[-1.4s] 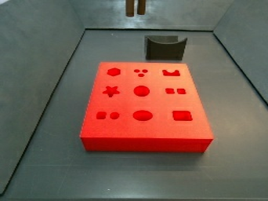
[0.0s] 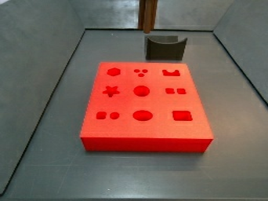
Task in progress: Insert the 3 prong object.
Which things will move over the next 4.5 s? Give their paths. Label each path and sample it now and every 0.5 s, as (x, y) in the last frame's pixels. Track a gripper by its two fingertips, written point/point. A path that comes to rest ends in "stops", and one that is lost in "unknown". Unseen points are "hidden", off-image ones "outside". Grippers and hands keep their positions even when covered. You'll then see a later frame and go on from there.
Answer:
brown three-prong peg: (148, 6) (147, 25) (147, 39) (146, 45) (145, 49) (145, 52) (145, 59) (145, 65) (144, 67) (144, 68)
gripper: outside (157, 13)/(142, 15) (156, 34)/(142, 37) (153, 36)/(139, 39) (154, 36)/(141, 39) (152, 43)/(139, 47) (155, 47)/(141, 50) (152, 62)/(138, 64) stops

